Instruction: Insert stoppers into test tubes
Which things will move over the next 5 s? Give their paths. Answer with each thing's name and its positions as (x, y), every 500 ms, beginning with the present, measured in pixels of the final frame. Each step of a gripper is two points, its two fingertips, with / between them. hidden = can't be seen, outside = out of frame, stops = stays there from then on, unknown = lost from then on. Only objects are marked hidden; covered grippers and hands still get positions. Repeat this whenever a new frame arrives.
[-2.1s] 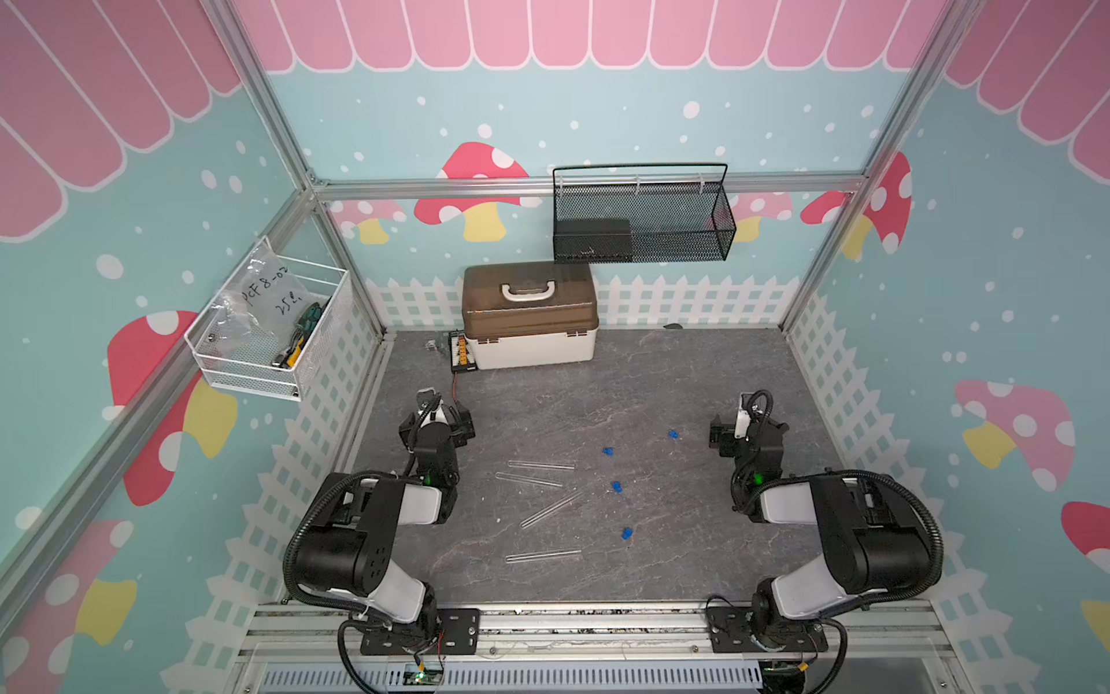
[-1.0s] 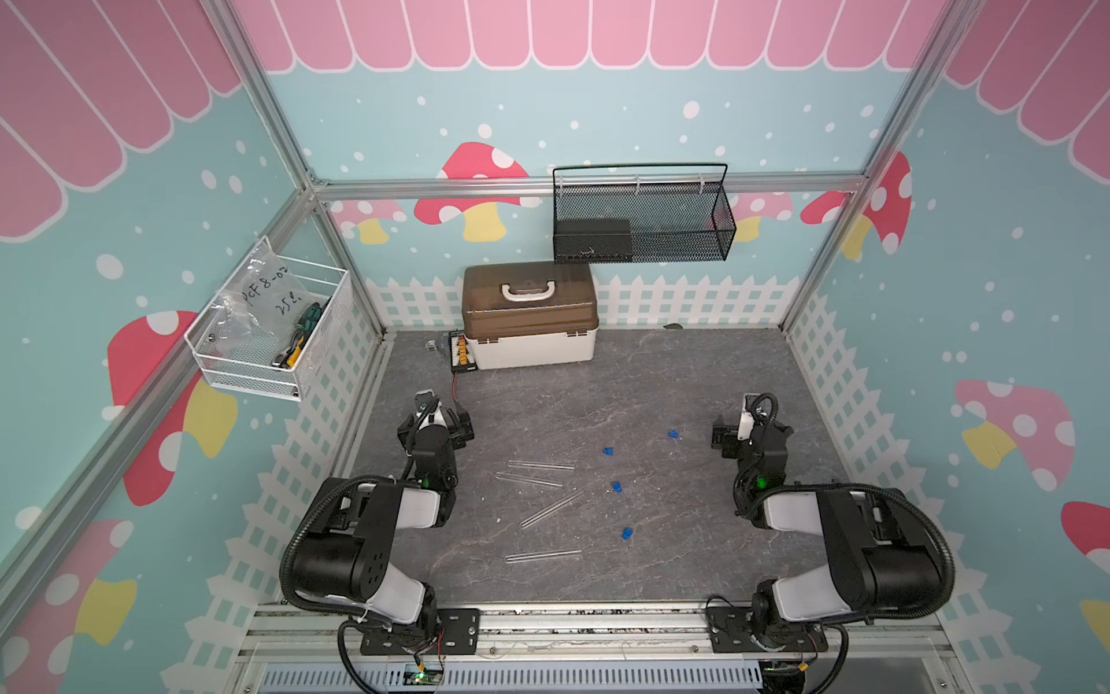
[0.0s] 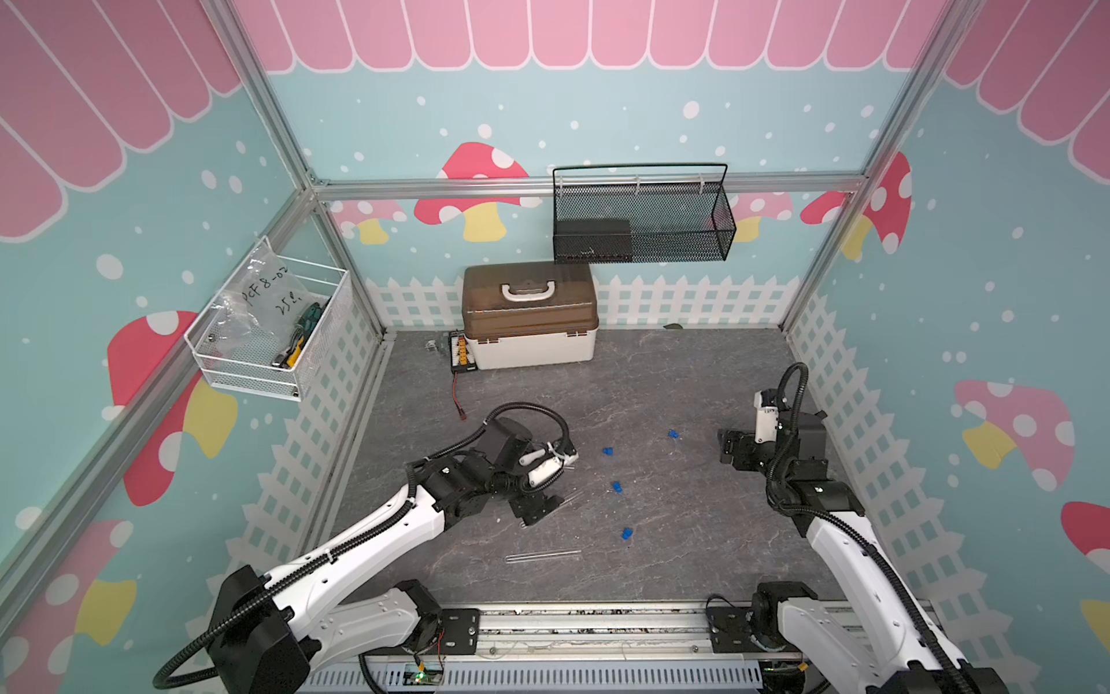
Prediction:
clear glass test tube: (543, 555) (543, 555) (543, 555) (543, 555) hidden hidden hidden hidden hidden (599, 496) (600, 496)
robot's left gripper: (541, 461)/(559, 500) (557, 523)/(558, 555) (555, 537)/(555, 561) (544, 545)/(544, 565) (543, 550)/(543, 563) (543, 553)/(543, 560) (568, 524)/(568, 530) (599, 499)/(601, 505) (607, 497)/(609, 503) stops
robot's right gripper: (720, 432)/(762, 435) (723, 435)/(765, 437) (724, 441)/(768, 442) (726, 443)/(770, 443) (728, 443)/(772, 445) (727, 448)/(771, 448) (714, 441)/(751, 445) (658, 462)/(684, 469) (628, 473)/(644, 477) (622, 481)/(632, 483) (621, 485)/(629, 487)

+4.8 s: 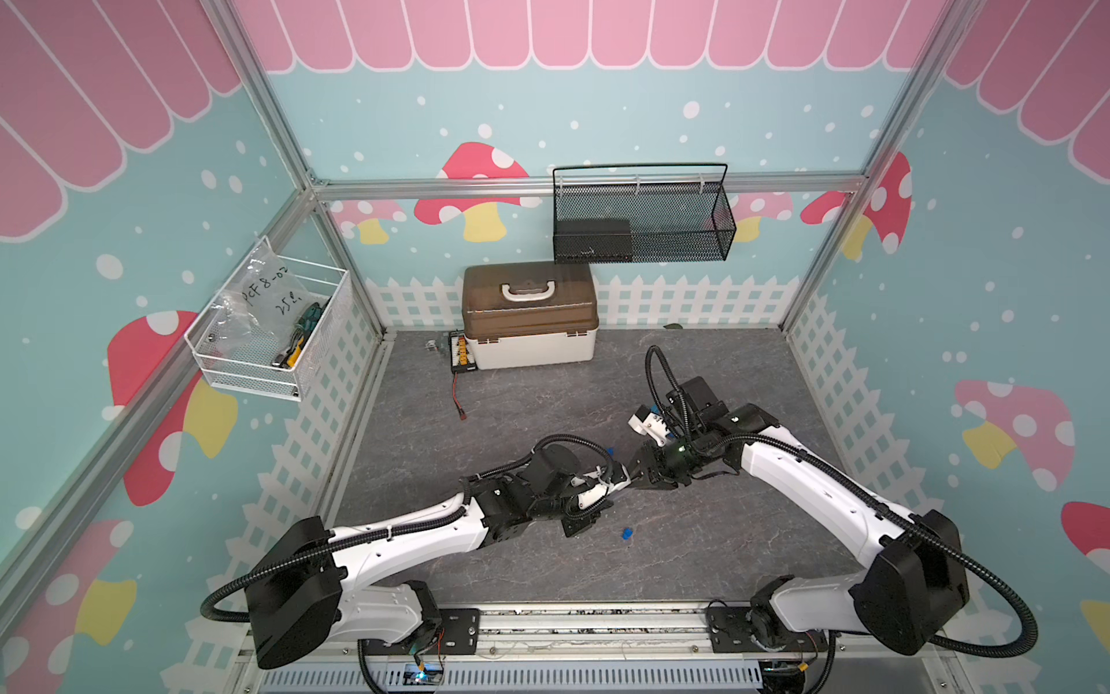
clear glass test tube: (600, 496) (600, 496) (602, 496) (602, 494) (600, 494) (600, 493) (591, 494) (568, 475) (546, 453) (519, 448) (513, 481)
robot's left gripper: (608, 497)/(610, 502) (608, 496)/(610, 502) (609, 495)/(611, 501) (606, 485)/(612, 501) (608, 486)/(612, 497) (609, 489)/(611, 496) (604, 488)/(607, 495) (578, 470)/(583, 475) (553, 446)/(558, 448) (532, 433)/(536, 437) (533, 462)/(536, 468)
robot's right gripper: (620, 484)/(630, 486) (622, 487)/(630, 489) (622, 489)/(626, 490) (621, 489)/(624, 490) (616, 487)/(619, 488) (615, 485)/(617, 486) (612, 481)/(625, 485) (655, 478)/(674, 475) (663, 453)/(681, 439) (664, 479)/(673, 459) (652, 522)/(647, 501)

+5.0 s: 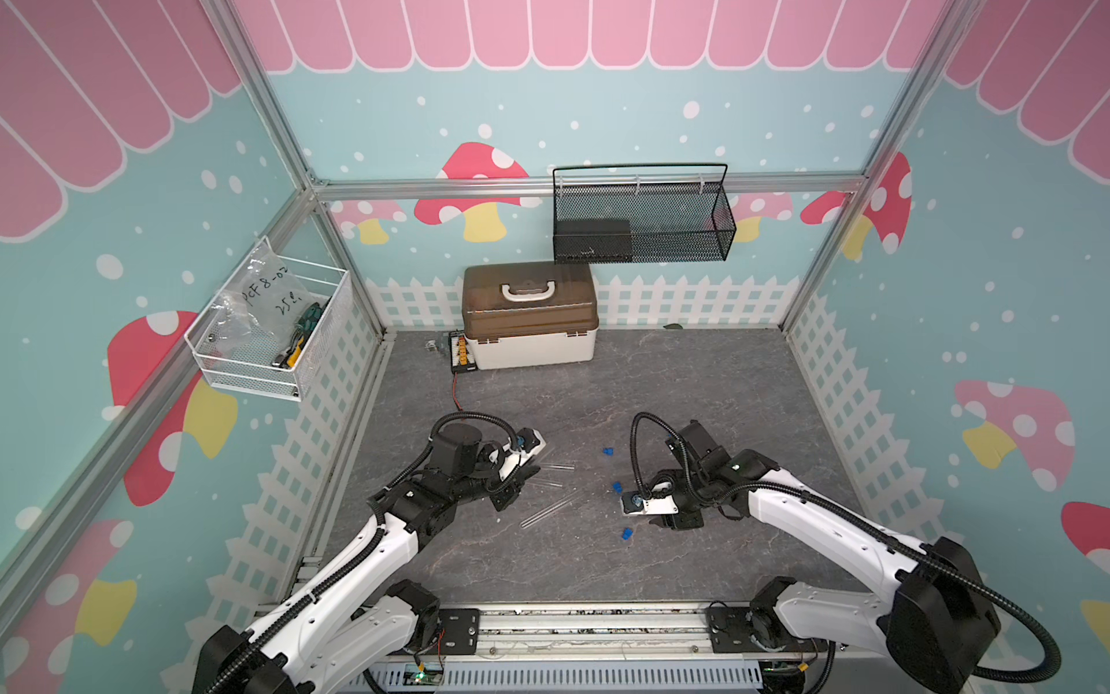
clear glass test tube: (513, 481) (510, 487) (508, 493) (508, 493) (508, 493) (515, 500) (524, 506) (539, 509) stops
small blue stopper: (626, 533) hidden hidden hidden hidden hidden hidden (602, 503) (597, 501) stops
robot's left gripper: (533, 462)/(536, 468) (529, 472)/(532, 478) (527, 473)/(529, 479) (526, 473)/(529, 479) (526, 473)/(529, 479) (527, 476)/(529, 482) (545, 499)/(546, 506) (555, 498)/(555, 505) stops
robot's right gripper: (652, 522)/(647, 501) (639, 536)/(629, 519) (635, 536)/(627, 524) (633, 536)/(627, 526) (632, 534)/(628, 529) (630, 533)/(627, 529) (628, 526)/(627, 521) (613, 513)/(613, 508) (601, 505)/(601, 501) stops

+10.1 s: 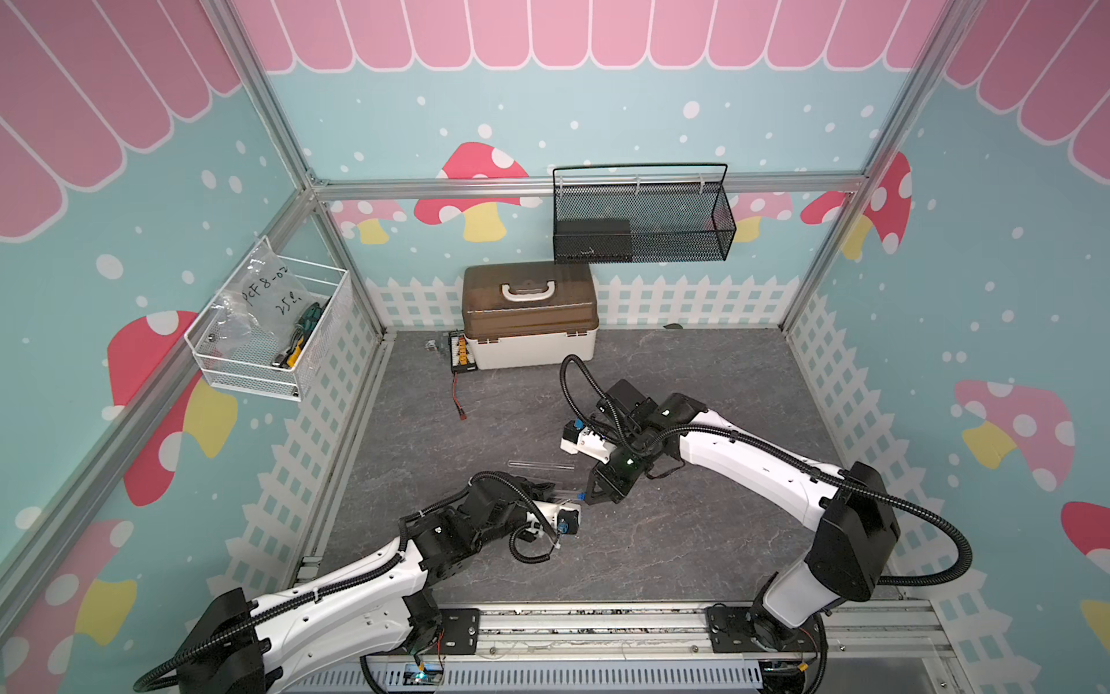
clear glass test tube: (545, 500) (546, 501) (548, 498) (569, 506) (565, 501) (561, 487) stops
small blue stopper: (585, 496) (586, 501) (586, 496) (607, 506) (603, 499) (598, 480) (598, 471) stops
robot's left gripper: (555, 489)/(556, 495) (562, 495)/(562, 502) (564, 495)/(565, 502) (592, 500)/(592, 507) (584, 499)/(585, 507) (578, 481)/(580, 488) (580, 475)/(582, 482) stops
robot's right gripper: (586, 499)/(587, 496) (590, 502)/(591, 499) (590, 497)/(592, 493) (558, 460)/(565, 442) (584, 437)/(600, 409) (625, 430)/(650, 420) (617, 436)/(639, 436) (606, 434)/(620, 437) (612, 443)/(619, 445) (606, 454)/(613, 456) (602, 460)/(607, 462)

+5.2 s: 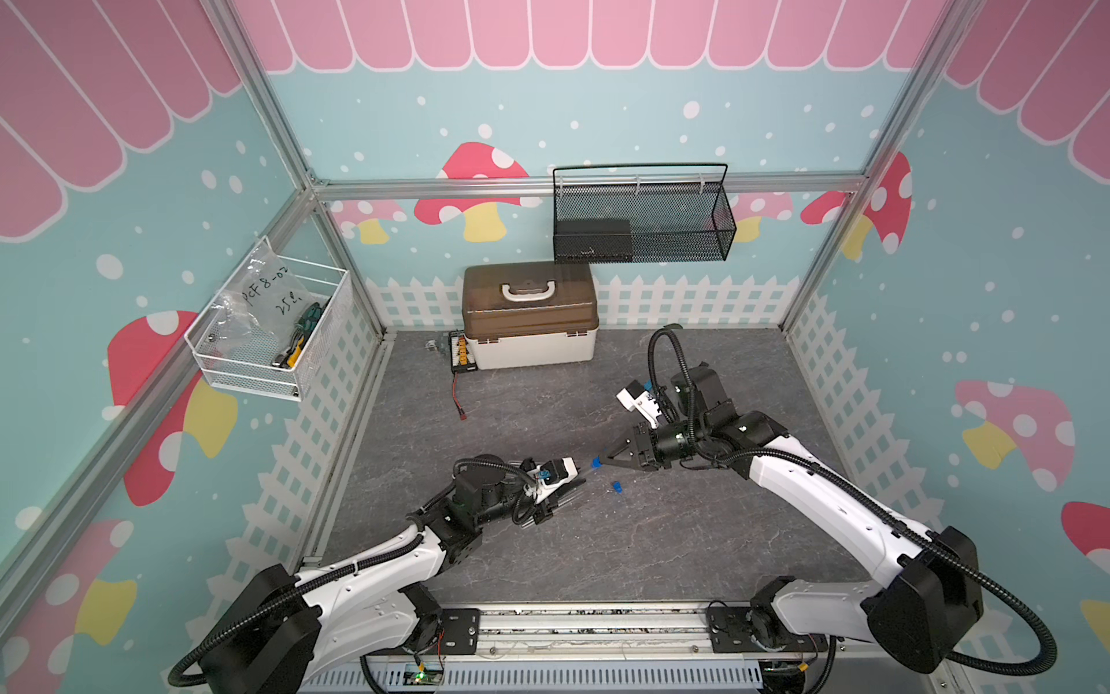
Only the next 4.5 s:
clear glass test tube: (564, 482) (562, 484) (562, 486) (562, 490) (560, 486) (548, 459) (537, 429) (535, 413) (543, 427) (546, 436)
small blue stopper: (595, 463) (593, 463) (591, 465) (588, 467) (588, 462) (577, 439) (567, 415) (565, 407) (572, 427) (576, 437)
robot's left gripper: (581, 472)/(583, 478) (577, 476)/(580, 482) (575, 480)/(578, 486) (573, 485)/(576, 490) (576, 482)/(579, 488) (565, 464)/(567, 470) (539, 420)/(541, 426) (538, 407)/(539, 412) (545, 432)/(545, 436) (548, 438)/(547, 442)
robot's right gripper: (600, 459)/(605, 461) (596, 462)/(601, 463) (594, 464)/(599, 465) (592, 466)/(597, 466) (594, 461)/(600, 461) (626, 438)/(636, 437) (640, 439)/(650, 439) (646, 446)/(657, 446) stops

